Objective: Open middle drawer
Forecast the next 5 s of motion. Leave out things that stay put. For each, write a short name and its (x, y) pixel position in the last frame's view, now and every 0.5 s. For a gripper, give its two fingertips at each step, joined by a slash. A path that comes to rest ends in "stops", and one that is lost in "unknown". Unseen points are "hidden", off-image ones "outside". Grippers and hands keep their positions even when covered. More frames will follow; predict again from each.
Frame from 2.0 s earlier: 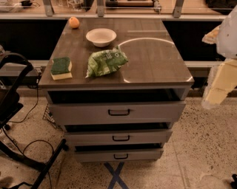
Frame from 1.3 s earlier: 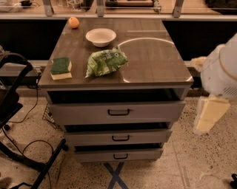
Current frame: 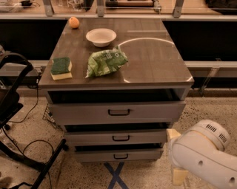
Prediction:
grey drawer with black handle: (118, 134) (118, 134) (118, 134) (118, 134) (118, 134) (118, 134) (118, 134) (118, 134) (118, 136) (118, 139) (118, 141)
robot gripper: (168, 130)/(177, 183) (163, 132)/(171, 183) (158, 134)/(165, 182) (146, 137)/(152, 180) (138, 139)/(143, 179) (132, 140)/(137, 179) (125, 137)/(130, 175) (120, 136)/(126, 174) (119, 140)/(124, 169) (120, 145)/(123, 162) (121, 149)/(123, 155)

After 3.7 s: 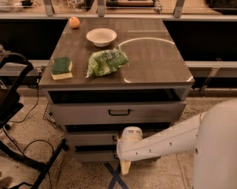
grey drawer with black handle: (118, 134) (118, 137) (118, 139) (118, 142) (118, 143) (118, 145) (118, 144) (118, 148) stops
robot gripper: (119, 136)/(125, 174) (120, 141)/(124, 167) (120, 146)/(123, 160) (121, 151)/(123, 157) (123, 154)/(125, 160) (125, 158)/(126, 163) (126, 157)/(127, 162) (127, 163)/(129, 169) (128, 164)/(130, 170) stops

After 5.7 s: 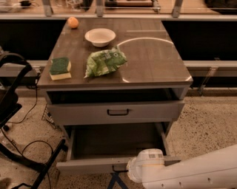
grey drawer with black handle: (118, 149) (118, 149) (118, 149) (118, 149) (118, 149) (118, 149) (118, 149) (119, 150) (119, 153) (119, 156) (119, 159)
robot gripper: (129, 166)/(130, 171) (139, 164)/(140, 169) (149, 154)/(150, 160) (151, 141)/(152, 146) (148, 134)/(149, 140) (146, 134)/(147, 140) (143, 136)/(144, 142) (144, 146)/(146, 151) (148, 155)/(149, 160) (151, 162)/(152, 168) (154, 168)/(155, 173)

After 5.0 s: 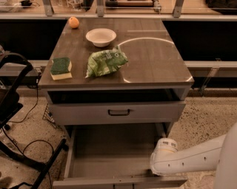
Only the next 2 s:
grey drawer with black handle: (119, 159) (119, 161) (120, 162) (120, 165) (120, 168)
robot gripper: (154, 168)/(155, 173) (156, 171)/(157, 177) (158, 174)/(159, 180) (158, 171)/(161, 184) (156, 157)/(164, 188)

